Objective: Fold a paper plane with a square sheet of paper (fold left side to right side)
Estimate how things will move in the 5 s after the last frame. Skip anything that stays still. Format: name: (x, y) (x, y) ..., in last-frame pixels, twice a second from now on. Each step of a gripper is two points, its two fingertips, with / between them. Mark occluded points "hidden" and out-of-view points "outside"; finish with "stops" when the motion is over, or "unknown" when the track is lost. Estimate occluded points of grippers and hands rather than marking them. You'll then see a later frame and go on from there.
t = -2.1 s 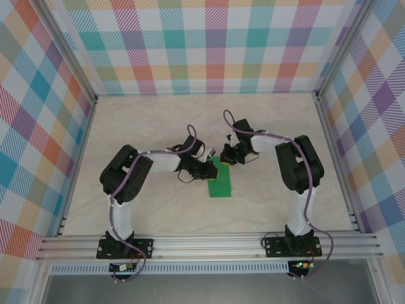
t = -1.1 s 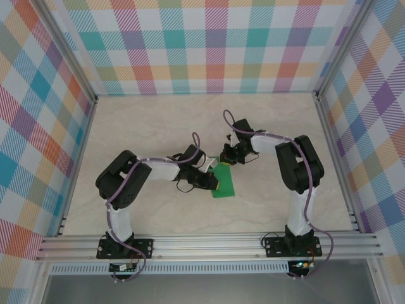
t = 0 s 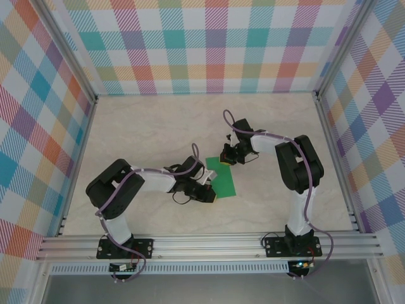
robot's left gripper: (215, 201)/(215, 201) (202, 178)/(204, 179) (205, 179)/(207, 179) (215, 168)/(216, 168) (211, 171)/(212, 171) stops
robot's right gripper: (221, 163)/(221, 163) (225, 167)/(225, 167) (232, 157)/(240, 160) (235, 176)/(252, 181) (231, 180)/(248, 186) (227, 182)/(239, 188) (223, 186)/(234, 192) (222, 186)/(233, 192) (223, 183)/(234, 189) (222, 183)/(233, 189) (219, 180)/(230, 185)

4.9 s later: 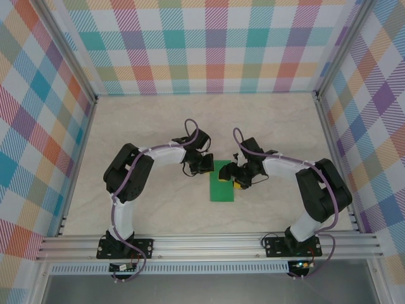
robot's left gripper: (212, 171)/(212, 171) (209, 166)/(215, 165) (206, 180)/(217, 185) (224, 192)/(238, 202) (222, 191)/(231, 198) (226, 195)/(226, 195) (226, 196)/(226, 196) (221, 190)/(221, 190) (218, 188)/(218, 188) (212, 188)/(212, 188) (210, 188)/(210, 188)
robot's right gripper: (219, 180)/(230, 186) (218, 179)/(229, 185) (215, 171)/(225, 177) (213, 168)/(223, 175) (214, 169)/(223, 176) (215, 170)/(224, 177) (221, 159)/(235, 168) (239, 179)/(241, 181) (228, 194)/(228, 194) (229, 197)/(229, 197) (229, 197)/(229, 197)

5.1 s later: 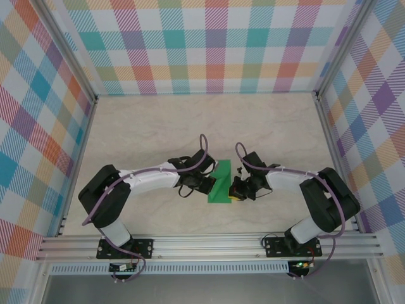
robot's right gripper: (229, 197)/(229, 197) (229, 197)/(229, 197) (229, 197)/(229, 197) (229, 197)/(229, 197) (229, 197)/(229, 197) (229, 197)/(229, 197) (229, 197)/(229, 197) (229, 197)/(229, 197) (227, 186)/(227, 186) (220, 180)/(220, 180) (218, 181)/(218, 181)

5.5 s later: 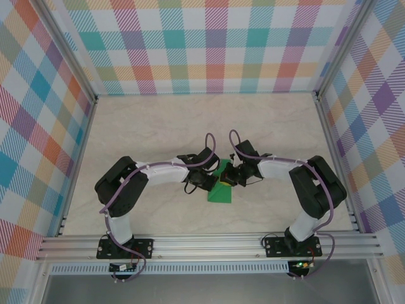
robot's left gripper: (210, 185)/(210, 185) (210, 185)/(210, 185) (209, 184)/(210, 184) (210, 179)/(214, 181) (217, 194)/(219, 195) (214, 197)/(217, 198) (212, 200)/(214, 200) stops
robot's right gripper: (220, 182)/(220, 182) (222, 184)/(222, 184) (222, 183)/(222, 184) (222, 184)/(222, 184) (222, 184)/(222, 184) (222, 184)/(222, 184) (222, 183)/(222, 184) (220, 183)/(220, 183) (218, 193)/(218, 193) stops

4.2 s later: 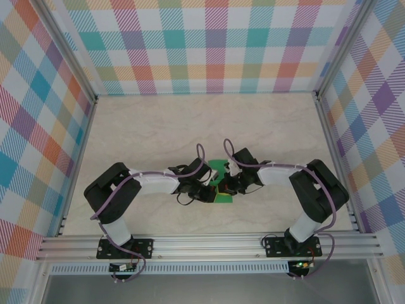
robot's left gripper: (214, 200)/(214, 200) (214, 200)/(214, 200) (214, 200)/(214, 200) (214, 200)/(214, 200) (214, 200)/(214, 200) (224, 184)/(225, 185) (222, 193)/(222, 193) (220, 193)/(220, 193) (217, 196)/(217, 196) (212, 200)/(212, 200) (208, 203)/(208, 203)
robot's right gripper: (218, 193)/(218, 193) (217, 193)/(217, 193) (219, 191)/(219, 191) (225, 184)/(225, 184) stops

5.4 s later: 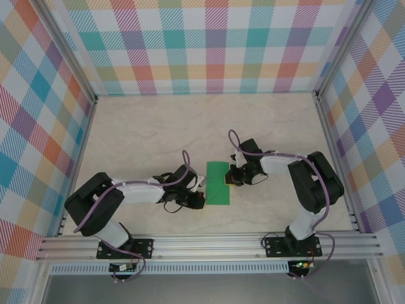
green paper sheet: (218, 183) (218, 182) (218, 182) (218, 182) (217, 182) (217, 180) (224, 145) (218, 132) (216, 127) (204, 141) (194, 150)
robot's left gripper: (203, 205)/(203, 205) (192, 192)/(201, 193) (201, 184)/(209, 183) (208, 182)/(208, 182) (206, 181)/(206, 181) (196, 175)/(208, 175) (184, 145)/(194, 141) (204, 134)/(206, 136) (210, 138)/(210, 138) (202, 146)/(202, 146) (187, 160)/(187, 160)
robot's right gripper: (226, 183)/(226, 183) (225, 168)/(233, 170) (230, 176)/(242, 180) (226, 179)/(237, 183) (216, 179)/(224, 183) (218, 178)/(218, 178) (232, 138)/(232, 138) (222, 132)/(222, 132) (221, 134)/(221, 133) (233, 140)/(245, 138) (266, 175)/(291, 177)

